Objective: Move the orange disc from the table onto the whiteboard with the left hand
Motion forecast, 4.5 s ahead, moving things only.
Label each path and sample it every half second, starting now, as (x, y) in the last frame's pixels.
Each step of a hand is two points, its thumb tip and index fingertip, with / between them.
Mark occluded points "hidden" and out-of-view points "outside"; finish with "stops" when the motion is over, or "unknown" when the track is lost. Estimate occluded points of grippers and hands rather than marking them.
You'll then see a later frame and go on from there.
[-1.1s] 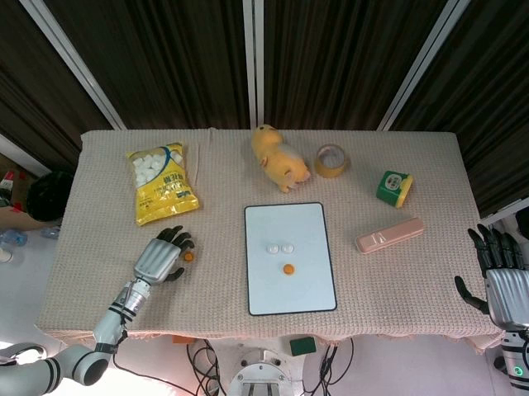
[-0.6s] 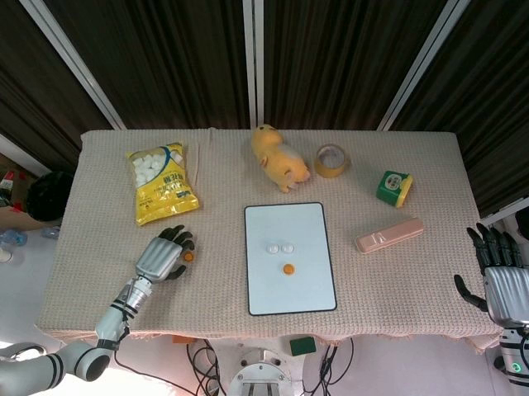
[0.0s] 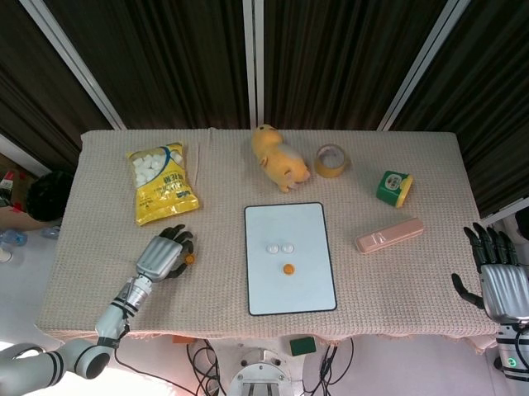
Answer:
orange disc: (189, 258) (202, 258) (246, 268) (268, 269) (271, 269) (273, 270) stops
left robot hand: (185, 265)/(191, 251) (198, 265)/(205, 251) (241, 273)/(249, 261) (262, 274)/(272, 262) (265, 273)/(275, 263) (267, 275)/(277, 264) (269, 275)/(279, 264) (269, 274)/(279, 263) (269, 274)/(281, 262) (268, 276)/(283, 261)
right robot hand: (455, 276)/(465, 229) (457, 275)/(469, 228) (462, 271)/(476, 224) (466, 271)/(482, 224) (468, 271)/(485, 224) (469, 271)/(487, 224) (472, 270)/(491, 224) stops

